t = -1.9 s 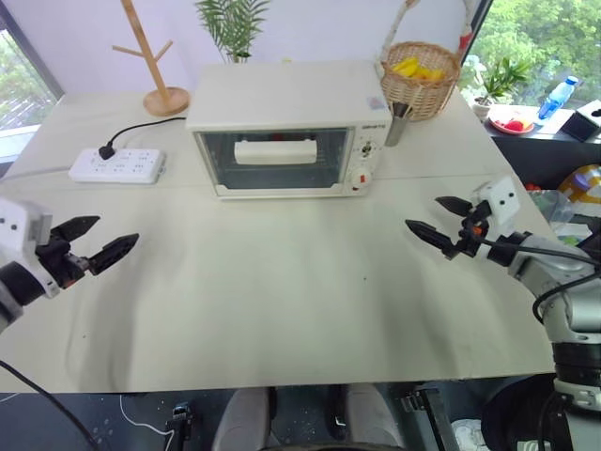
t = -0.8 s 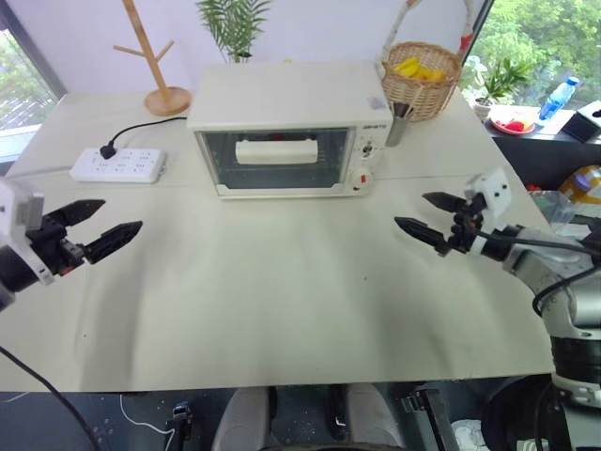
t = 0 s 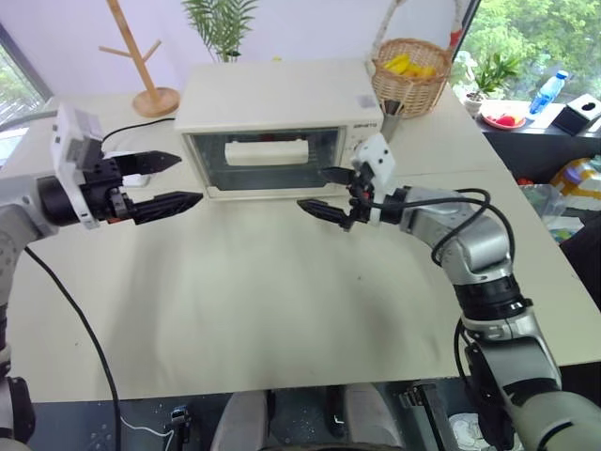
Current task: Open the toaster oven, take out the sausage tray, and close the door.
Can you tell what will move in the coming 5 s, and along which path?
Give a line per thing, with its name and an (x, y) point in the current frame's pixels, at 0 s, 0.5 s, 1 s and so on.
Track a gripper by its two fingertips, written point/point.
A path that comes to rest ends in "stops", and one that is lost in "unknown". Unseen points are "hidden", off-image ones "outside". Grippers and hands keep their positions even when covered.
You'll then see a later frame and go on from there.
toaster oven glass door: (266, 163) (264, 163) (264, 165) (263, 177) (262, 186) (263, 198) (269, 219) (269, 224) (267, 225) (266, 226) (259, 229)
metal baking tray: (266, 150) (264, 150) (263, 150) (261, 149) (258, 149) (259, 149) (263, 149) (261, 148) (258, 148) (255, 148) (248, 149)
red sausage: (265, 146) (263, 146) (262, 145) (260, 145) (257, 145) (258, 144) (262, 144) (261, 144) (257, 144) (254, 144) (246, 145)
left gripper: (182, 159)/(204, 195) (184, 160)/(206, 195) (189, 160)/(209, 192) (201, 154)/(216, 176) (212, 166)/(217, 176) (223, 185)/(224, 189) (239, 220)/(240, 223) (223, 210)/(230, 221) (199, 189)/(214, 210) (175, 168)/(198, 198) (176, 175)/(201, 203)
right gripper: (318, 171)/(296, 201) (306, 158)/(272, 192) (304, 162)/(272, 194) (298, 181)/(272, 217) (297, 193)/(272, 228) (310, 202)/(286, 237) (344, 211)/(322, 247) (335, 195)/(315, 233) (315, 173)/(296, 213) (295, 151)/(278, 194) (268, 142)/(265, 176)

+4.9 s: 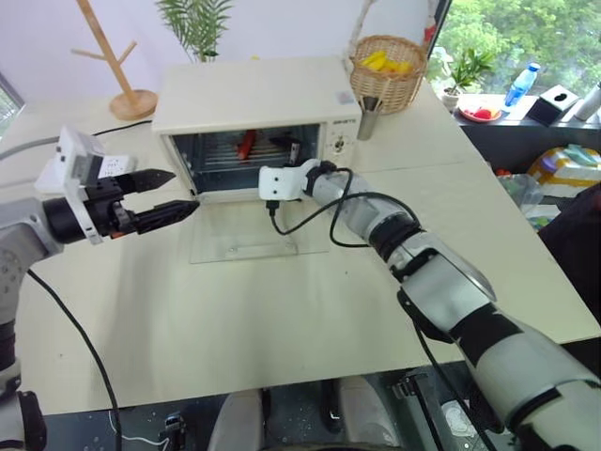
metal baking tray: (248, 149) (248, 149) (247, 149) (246, 150) (245, 152) (242, 153) (240, 154) (241, 158) (242, 171) (251, 195) (266, 208)
red sausage: (246, 145) (246, 145) (245, 145) (244, 145) (243, 146) (239, 148) (238, 149) (238, 154) (240, 167) (248, 192) (261, 205)
left gripper: (177, 175)/(201, 203) (176, 175)/(201, 203) (179, 163)/(202, 190) (187, 160)/(207, 185) (194, 159)/(211, 182) (196, 158)/(212, 180) (196, 157)/(213, 179) (197, 157)/(213, 179) (199, 156)/(215, 179) (201, 156)/(214, 179) (156, 202)/(165, 209)
right gripper: (269, 140)/(266, 176) (268, 149)/(264, 177) (268, 163)/(263, 183) (266, 164)/(264, 185) (264, 167)/(264, 185) (259, 164)/(261, 176) (258, 164)/(259, 171) (259, 170)/(260, 176) (261, 185)/(263, 191) (273, 207)/(277, 215) (289, 219)/(295, 226)

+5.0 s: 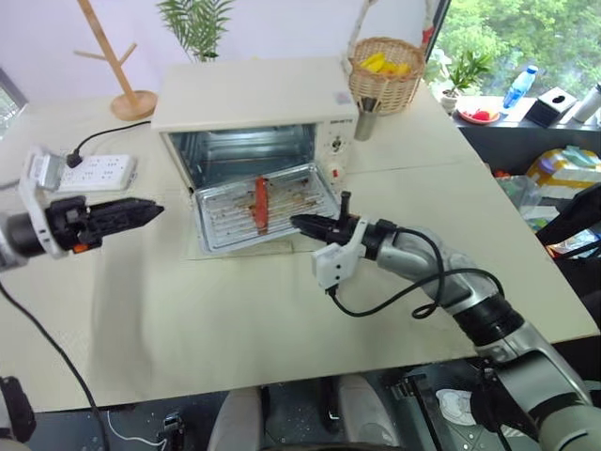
toaster oven glass door: (256, 227) (259, 227) (261, 226) (263, 226) (265, 225) (265, 225) (263, 216) (261, 176) (258, 159) stops
metal baking tray: (266, 208) (257, 219) (251, 229) (246, 234) (225, 241) (119, 244) (43, 249) (63, 249) (128, 257) (221, 259) (262, 260)
red sausage: (261, 205) (252, 215) (247, 223) (243, 226) (224, 232) (109, 240) (32, 247) (58, 245) (127, 250) (220, 251) (259, 254)
left gripper: (156, 202)/(165, 209) (200, 218)/(202, 224) (228, 231)/(224, 236) (225, 242)/(220, 247) (207, 254)/(204, 259) (104, 265)/(105, 272) (35, 275)/(39, 282) (58, 271)/(60, 279) (119, 273)/(118, 282) (202, 268)/(199, 275) (233, 261)/(228, 266)
right gripper: (289, 219)/(295, 226) (283, 228)/(289, 235) (284, 232)/(288, 242) (297, 219)/(298, 243) (326, 195)/(320, 228) (333, 218)/(331, 234) (333, 227)/(334, 231) (327, 186)/(329, 190) (337, 203)/(331, 231) (363, 237)/(351, 280) (381, 245)/(365, 285)

